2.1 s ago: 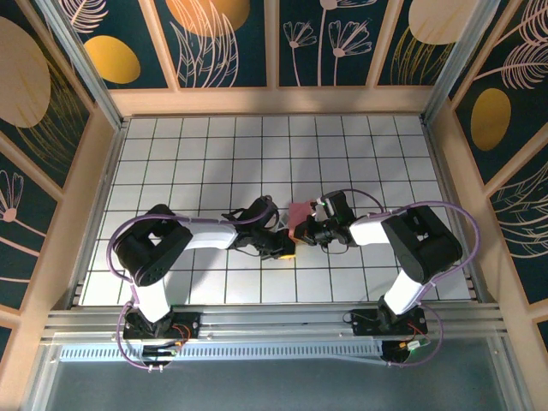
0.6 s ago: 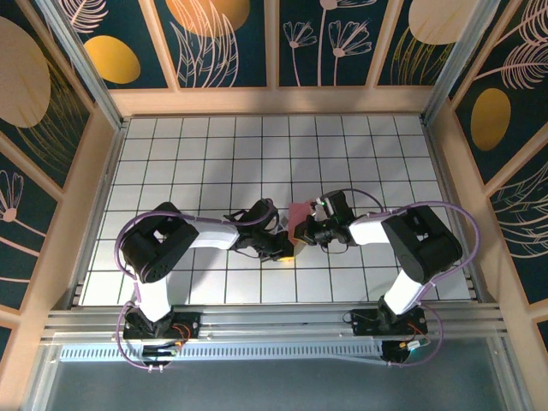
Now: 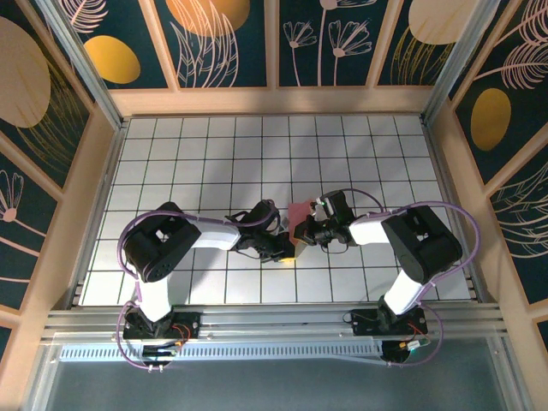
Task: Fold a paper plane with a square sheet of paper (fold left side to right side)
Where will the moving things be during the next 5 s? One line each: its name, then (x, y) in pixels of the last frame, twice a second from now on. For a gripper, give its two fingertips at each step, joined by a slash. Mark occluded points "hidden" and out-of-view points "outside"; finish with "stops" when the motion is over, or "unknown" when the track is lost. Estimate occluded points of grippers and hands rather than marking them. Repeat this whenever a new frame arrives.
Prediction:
robot's left gripper: (295, 258)/(295, 258) (295, 259)/(295, 259) (290, 270)/(290, 270) (297, 248)/(297, 248) (297, 250)/(297, 250) (296, 251)/(296, 251) (292, 265)/(292, 265) (282, 229)/(284, 229) (235, 200)/(250, 196) (219, 195)/(237, 189) (218, 196)/(236, 190)
robot's right gripper: (294, 237)/(294, 237) (294, 237)/(294, 237) (294, 237)/(294, 237) (293, 237)/(294, 237) (293, 237)/(294, 237) (293, 237)/(294, 237) (293, 237)/(293, 237) (293, 229)/(295, 230) (292, 207)/(310, 211) (289, 219)/(308, 220) (299, 220)/(304, 220)

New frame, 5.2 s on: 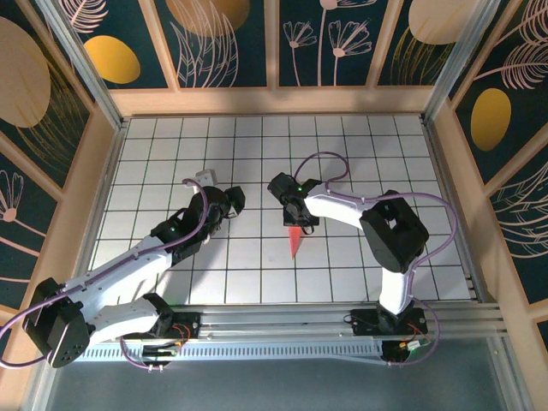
pink paper plane: (297, 223) (295, 215) (315, 187) (308, 188) (287, 195) (281, 197) (279, 199) (278, 206) (279, 218) (279, 223) (279, 223)
robot's left gripper: (218, 196)/(236, 190) (211, 195)/(233, 187) (202, 184)/(228, 172) (228, 179)/(241, 171) (258, 189)/(265, 184) (262, 193)/(267, 189) (265, 193)/(266, 193) (266, 203)/(266, 203) (269, 212)/(269, 212) stops
robot's right gripper: (302, 220)/(302, 220) (303, 211)/(303, 211) (324, 184)/(325, 184) (321, 186)/(321, 186) (298, 193)/(298, 193) (293, 195)/(293, 195) (291, 194)/(292, 196) (303, 195)/(314, 200) (288, 223)/(301, 227) (279, 231)/(292, 235) (274, 231)/(287, 234)

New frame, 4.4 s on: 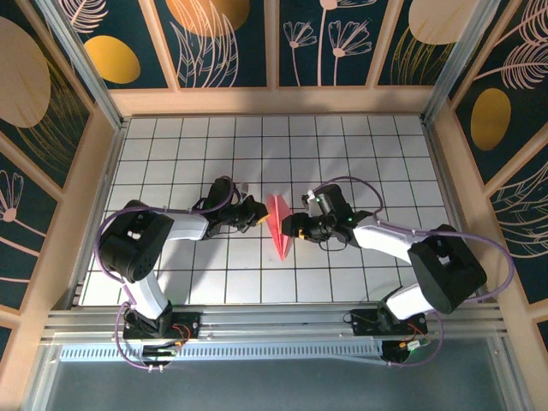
pink paper plane: (279, 223) (279, 223) (279, 223) (279, 224) (279, 224) (280, 224) (280, 212) (280, 185) (280, 160) (280, 164) (280, 169)
robot's left gripper: (269, 214)/(269, 214) (270, 214)/(270, 214) (270, 215)/(270, 215) (270, 215)/(270, 215) (270, 216)/(270, 216) (269, 217)/(269, 217) (243, 198)/(252, 190) (192, 203)/(211, 193) (181, 212)/(204, 201) (181, 215)/(204, 203) (182, 217)/(205, 206)
robot's right gripper: (281, 231)/(295, 234) (276, 231)/(289, 234) (271, 231)/(283, 233) (277, 234)/(285, 234) (278, 234)/(283, 235) (279, 238)/(283, 238) (282, 229)/(282, 229) (289, 184)/(289, 184) (281, 170)/(281, 170) (282, 180)/(282, 180) (280, 181)/(282, 181)

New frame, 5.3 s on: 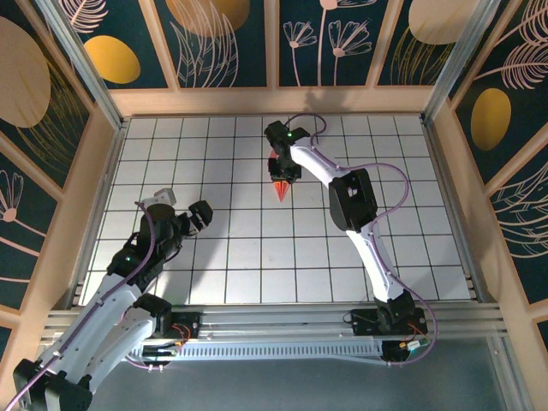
robot's left gripper: (182, 217)/(205, 206) (181, 217)/(204, 206) (178, 219)/(202, 207) (178, 219)/(202, 207) (179, 220)/(203, 208) (179, 220)/(203, 208) (179, 220)/(203, 208) (179, 219)/(203, 207) (171, 209)/(197, 195) (143, 191)/(175, 178) (134, 187)/(167, 174)
robot's right gripper: (279, 181)/(284, 181) (276, 182)/(286, 182) (274, 182)/(286, 183) (276, 182)/(288, 182) (275, 181)/(288, 181) (277, 183)/(289, 183) (281, 185)/(291, 184) (278, 180)/(293, 179) (284, 172)/(305, 170) (344, 178)/(374, 185) (378, 194)/(405, 206)

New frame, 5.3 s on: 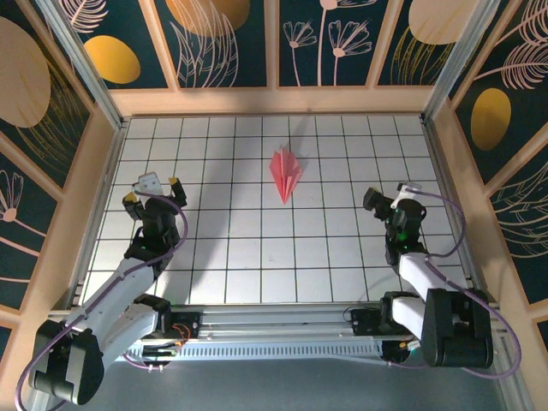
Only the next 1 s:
robot's left gripper: (134, 193)/(167, 181) (137, 197)/(170, 187) (145, 199)/(177, 192)

